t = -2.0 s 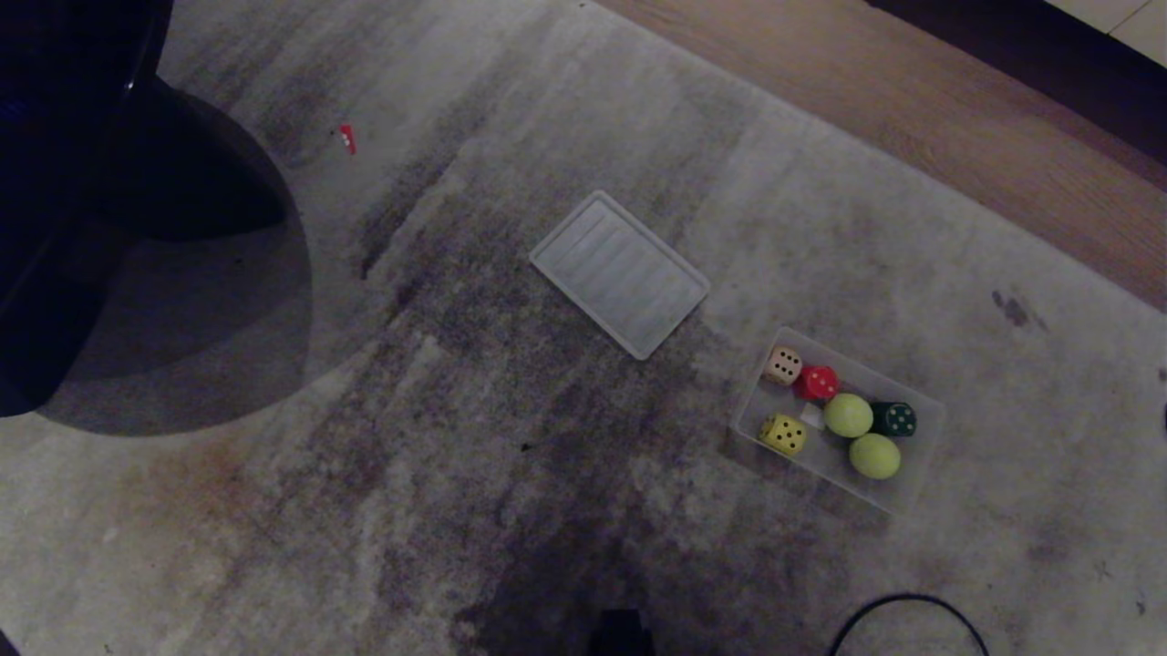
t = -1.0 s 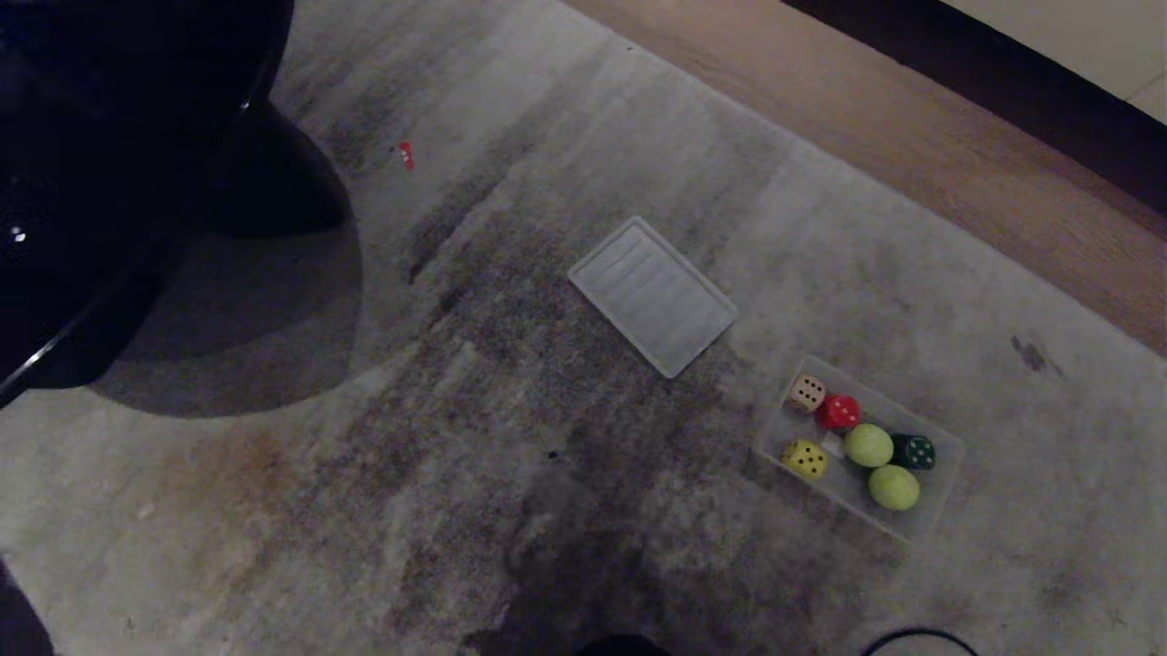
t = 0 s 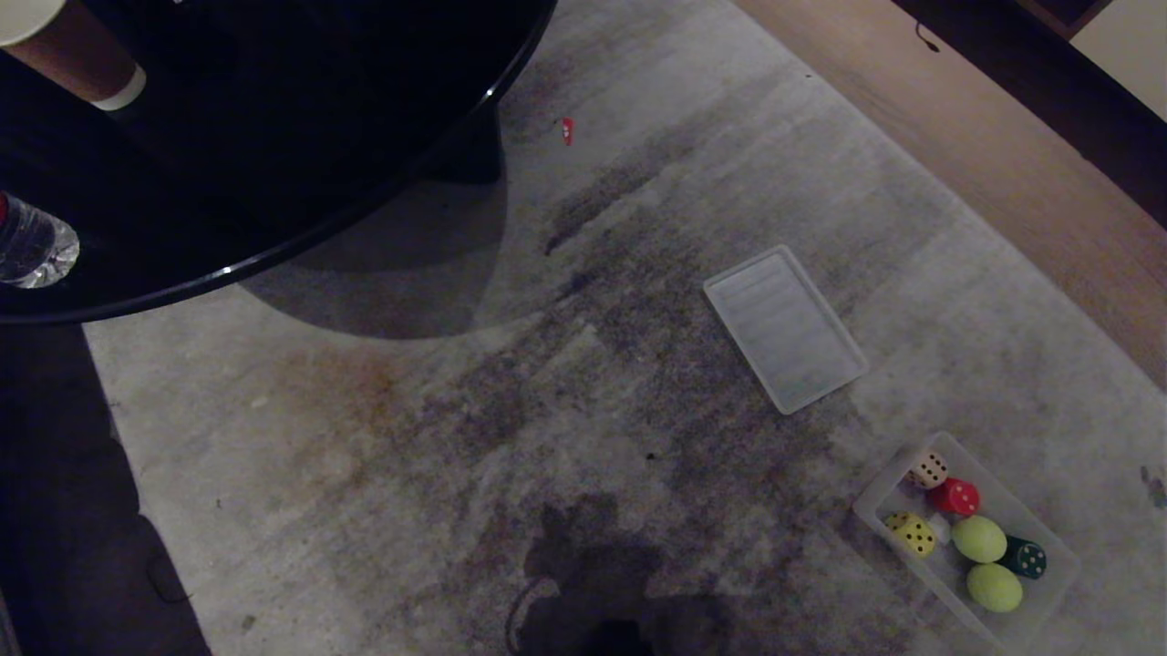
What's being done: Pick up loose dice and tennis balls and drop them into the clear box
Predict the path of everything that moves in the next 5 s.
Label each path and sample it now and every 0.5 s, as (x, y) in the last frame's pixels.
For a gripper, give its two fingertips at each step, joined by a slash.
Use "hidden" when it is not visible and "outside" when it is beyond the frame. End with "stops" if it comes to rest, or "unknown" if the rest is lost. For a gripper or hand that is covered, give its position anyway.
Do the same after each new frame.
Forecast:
translucent plastic lid: (784, 330) (795, 381) (799, 404) (803, 398) (816, 375) (832, 351) (844, 340) stops
robot's right gripper: outside outside outside outside outside outside outside outside outside (1032, 472)/(1034, 473) (954, 482)/(955, 483)

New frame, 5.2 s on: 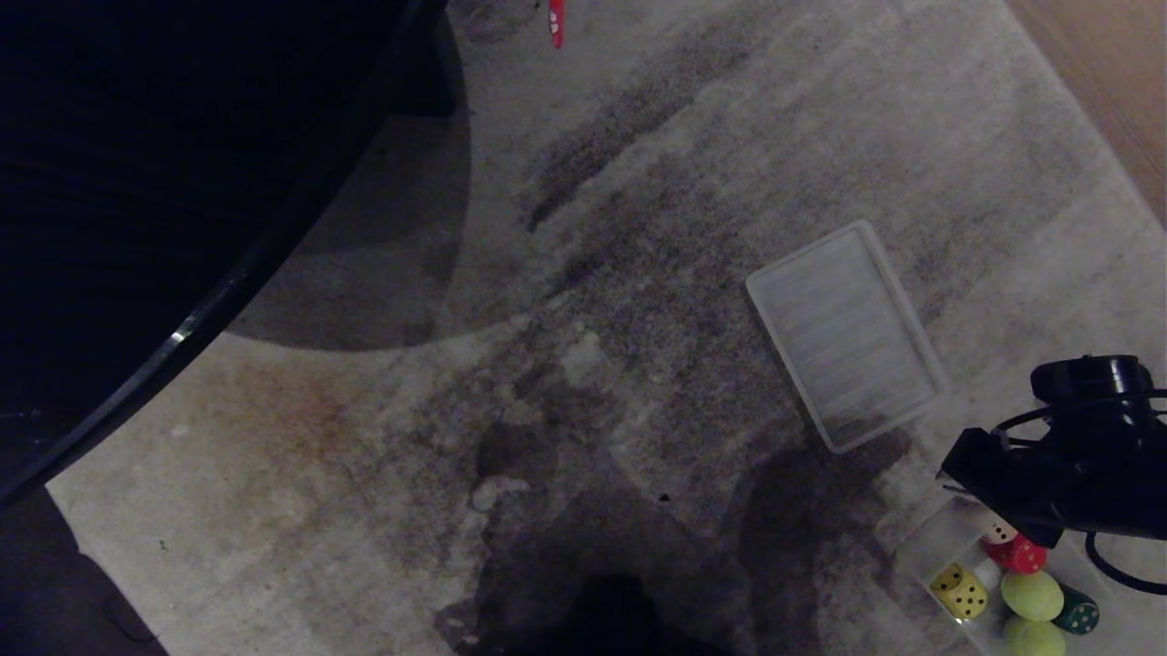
translucent plastic lid: (846, 337) (846, 337) (846, 337) (846, 337) (845, 337) (839, 334) (861, 346) (917, 413) (960, 505) (988, 580) (988, 615)
robot's right gripper: (945, 489)/(951, 493) (907, 449)/(952, 484) (890, 419)/(944, 467) (880, 415)/(932, 463) (894, 419)/(905, 430) (905, 410)/(907, 411) (965, 411)/(967, 412) (1062, 468)/(1065, 470) (1148, 551)/(1152, 552) outside outside

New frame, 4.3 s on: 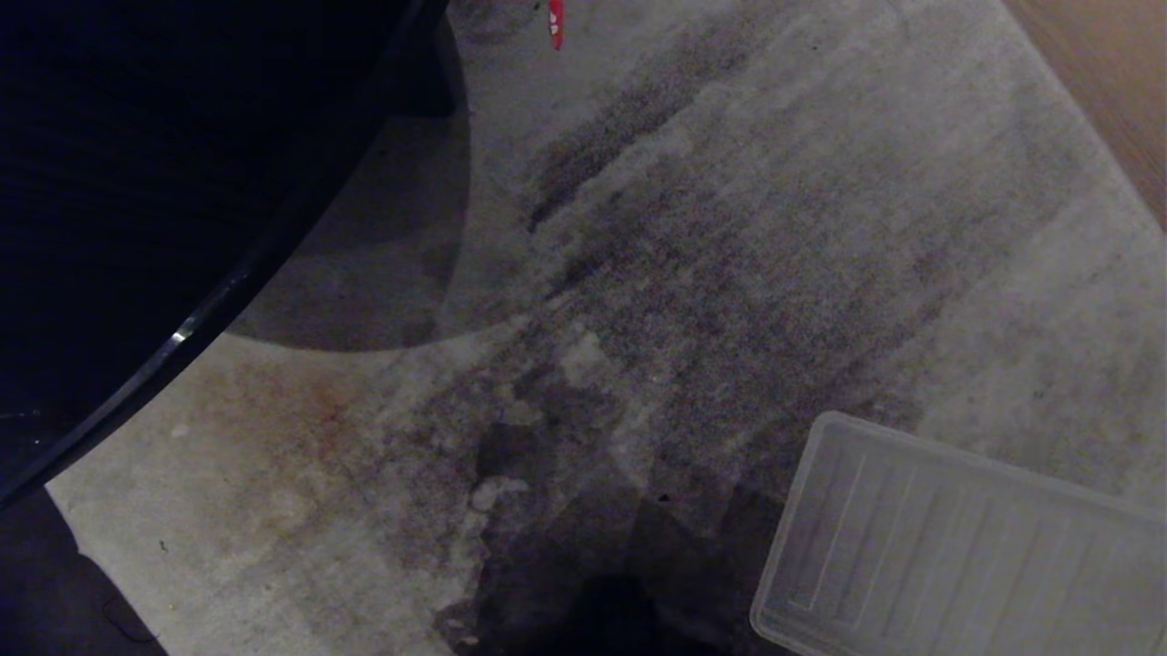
translucent plastic lid: (988, 569) (988, 604) (989, 634) (991, 637) stops

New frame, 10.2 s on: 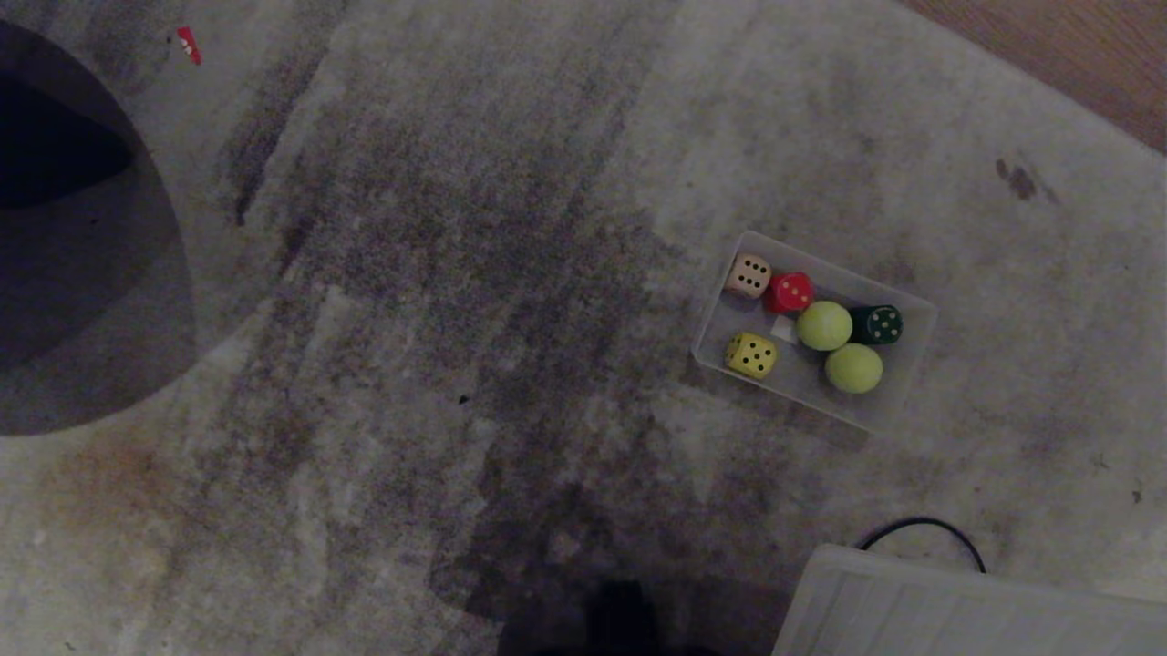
translucent plastic lid: (988, 640) (987, 641) (1004, 630) (1007, 501) (933, 411) (841, 334) (827, 330) (843, 324) (845, 314) stops
robot's right gripper: outside outside outside outside (1084, 427)/(1087, 428) (961, 365)/(963, 367) (941, 358)/(943, 359) (957, 352)/(959, 353) (957, 354)/(959, 354) (954, 340)/(956, 341) (942, 349)/(944, 350)

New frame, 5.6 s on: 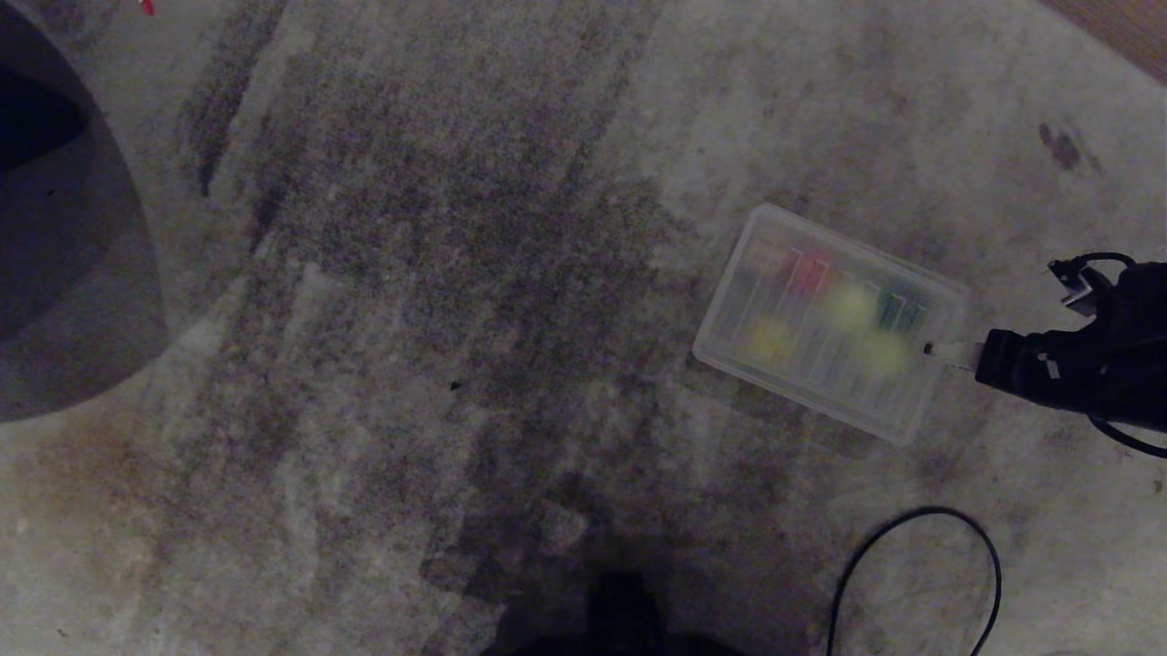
robot's right gripper: (934, 358)/(961, 366) (948, 360)/(1001, 373) (949, 346)/(1006, 369) (961, 340)/(973, 346) (943, 324)/(944, 325) (951, 331)/(952, 331) (954, 325)/(956, 325) (956, 321)/(957, 321) (925, 355)/(926, 355) (915, 388)/(916, 388) (908, 385)/(909, 385)

